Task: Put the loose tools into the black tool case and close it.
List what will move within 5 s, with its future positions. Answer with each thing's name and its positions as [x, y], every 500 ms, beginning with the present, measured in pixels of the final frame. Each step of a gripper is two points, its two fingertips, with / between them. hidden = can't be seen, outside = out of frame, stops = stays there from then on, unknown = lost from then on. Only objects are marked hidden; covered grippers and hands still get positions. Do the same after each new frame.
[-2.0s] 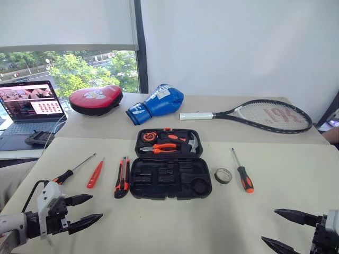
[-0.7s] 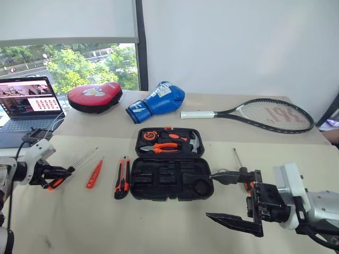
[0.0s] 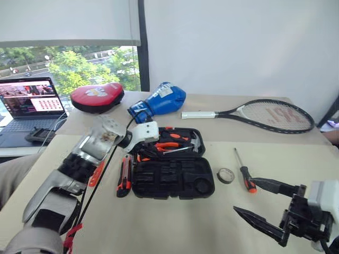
black and orange screwdriver: [159, 154] [163, 162] [168, 158] [168, 157] [167, 158] [163, 158] [162, 159] [161, 159] [160, 159] [156, 160] [156, 159]
black and orange screwdriver: [245, 173] [247, 174] [250, 175] [249, 175] [248, 175] [245, 174] [231, 171] [208, 167] [186, 163] [179, 165] [178, 166]
orange and black utility knife: [124, 177] [126, 176] [129, 175] [128, 175] [128, 177] [124, 178] [123, 179] [122, 179] [121, 179] [118, 181] [118, 181]
black tool case: [173, 165] [174, 165] [176, 162] [176, 160] [175, 161] [172, 160] [171, 161] [170, 160] [170, 160] [167, 161] [166, 162]
left gripper: [160, 152]/[159, 157] [162, 161]/[159, 166] [163, 157]/[161, 162] [168, 146]/[167, 149] [170, 154]/[169, 157] [171, 148]/[170, 151] [157, 151]/[158, 159] [142, 157]/[145, 171] [126, 162]/[131, 183] [121, 164]/[128, 185] [120, 164]/[128, 184]
right gripper: [249, 179]/[233, 207] [257, 183]/[238, 210] [259, 183]/[239, 210] [254, 180]/[235, 207] [251, 180]/[232, 206] [259, 166]/[235, 182] [250, 160]/[231, 172] [221, 160]/[210, 169] [192, 160]/[190, 166] [184, 163]/[184, 168] [179, 137]/[179, 141]

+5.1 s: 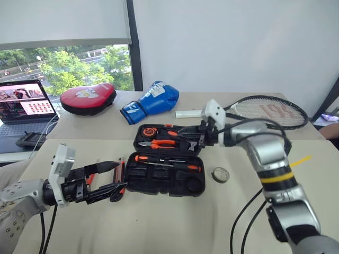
black and orange screwdriver: [156, 159] [156, 160] [156, 161] [157, 161] [158, 160] [159, 159] [160, 159] [159, 159] [162, 160] stops
black and orange screwdriver: [177, 167] [178, 167] [178, 168] [178, 169] [179, 169] [181, 168] [182, 169] stops
orange voltage tester pen: [92, 176] [91, 176] [91, 176] [91, 176] [94, 173] [161, 162] [158, 168] stops
orange and black utility knife: [118, 180] [118, 180] [118, 180] [118, 180] [120, 179] [122, 178] [123, 178] [122, 178] [124, 177] stops
black tool case: [166, 162] [166, 162] [166, 163] [167, 164] [168, 164] [171, 163] [171, 163] [171, 163] [172, 163] stops
left gripper: [120, 164]/[128, 184] [110, 167]/[117, 180] [98, 171]/[105, 175] [89, 175]/[95, 173] [94, 175]/[97, 177] [153, 158]/[151, 166] [150, 165]/[149, 171] [149, 165]/[148, 171] [157, 140]/[158, 143] [160, 160]/[159, 164] [154, 166]/[154, 169]
right gripper: [178, 131]/[177, 134] [182, 145]/[180, 154] [189, 149]/[184, 167] [197, 154]/[190, 180] [213, 159]/[207, 189] [226, 168]/[216, 197] [236, 175]/[221, 204] [237, 177]/[222, 206] [234, 173]/[219, 203] stops

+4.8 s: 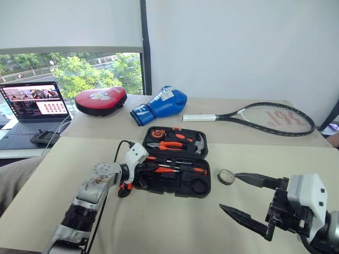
left gripper: [159, 165]/[158, 168] [148, 168]/[147, 171] [160, 161]/[160, 164] [164, 166]/[163, 168] [154, 167]/[153, 170] [146, 155]/[145, 158] [155, 146]/[155, 149] [168, 163]/[167, 166] [174, 167]/[173, 170] [165, 169]/[164, 172] [138, 149]/[146, 153]
right gripper: [234, 175]/[219, 204] [229, 171]/[216, 200] [227, 171]/[214, 200] [228, 172]/[214, 200] [227, 174]/[214, 203] [226, 172]/[212, 202] [224, 171]/[211, 200] [224, 172]/[211, 201] [226, 173]/[212, 202] [227, 174]/[212, 203] [225, 172]/[212, 201]

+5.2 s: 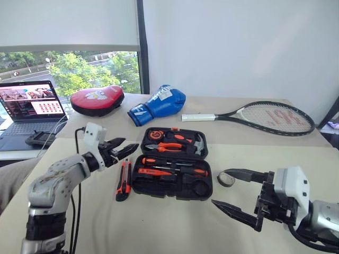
orange and black utility knife: [124, 180] [126, 179] [125, 175] [129, 165] [162, 176] [163, 183] [163, 184] [165, 184] [163, 185] [162, 185] [161, 185]
roll of black tape: [226, 179] [227, 179] [225, 179] [226, 178] [227, 179] [227, 179] [228, 179] [229, 180] [228, 180] [227, 179] [219, 176]
left gripper: [126, 139]/[139, 144] [125, 179]/[133, 176] [122, 178]/[131, 179] [124, 166]/[133, 170] [156, 173]/[159, 183] [156, 174]/[156, 182] [165, 159]/[164, 168] [158, 173]/[158, 176] [161, 173]/[162, 180] [164, 167]/[170, 191] [158, 169]/[166, 192]
right gripper: [224, 171]/[211, 200] [220, 169]/[211, 199] [223, 171]/[213, 201] [222, 170]/[212, 200] [228, 175]/[216, 205] [236, 183]/[223, 213] [237, 181]/[224, 213] [235, 178]/[222, 209] [233, 178]/[220, 201] [231, 176]/[222, 184] [221, 177]/[215, 183]

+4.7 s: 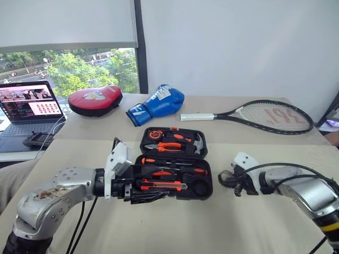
roll of black tape: [226, 178] [215, 174] [203, 186] [200, 188] [197, 187] [196, 187] [197, 188] [198, 192] stops
left gripper: [163, 169]/[169, 193] [156, 169]/[164, 192] [151, 170]/[159, 193] [149, 166]/[158, 184] [148, 151]/[152, 159] [147, 141]/[147, 144] [147, 139]/[147, 142] [149, 139]/[149, 142] stops
right gripper: [228, 179]/[221, 184] [216, 176]/[211, 182] [204, 188]/[200, 194] [197, 185]/[194, 197] [200, 159]/[199, 166] [202, 144]/[202, 147] [200, 143]/[200, 146] [196, 142]/[196, 145] [199, 143]/[199, 145] [202, 143]/[202, 146] [203, 145]/[203, 148]

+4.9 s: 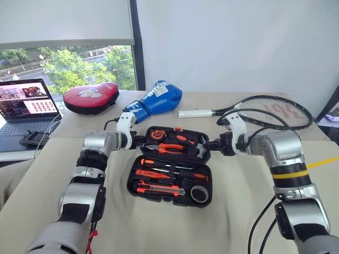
roll of black tape: [200, 194] [202, 192] [205, 188] [206, 191] hidden hidden hidden hidden hidden hidden hidden
black tool case: [172, 168] [174, 168] [176, 162] [178, 164] [177, 188] [172, 193] [166, 182] [167, 172] [166, 168] [166, 165] [165, 165]
left gripper: [151, 140]/[151, 143] [151, 141]/[151, 144] [149, 138]/[149, 141] [141, 142]/[142, 145] [117, 164]/[121, 174] [112, 179]/[117, 188] [127, 184]/[128, 186] [134, 181]/[135, 187] [143, 174]/[145, 186] [153, 168]/[154, 185] [150, 169]/[153, 186]
right gripper: [202, 144]/[202, 147] [204, 148]/[204, 150] [207, 147]/[207, 149] [215, 152]/[214, 155] [235, 189]/[232, 199] [228, 206]/[224, 216] [197, 199]/[195, 203] [197, 183]/[193, 188] [193, 180]/[185, 187] [189, 178]/[177, 186] [188, 180]/[178, 186]

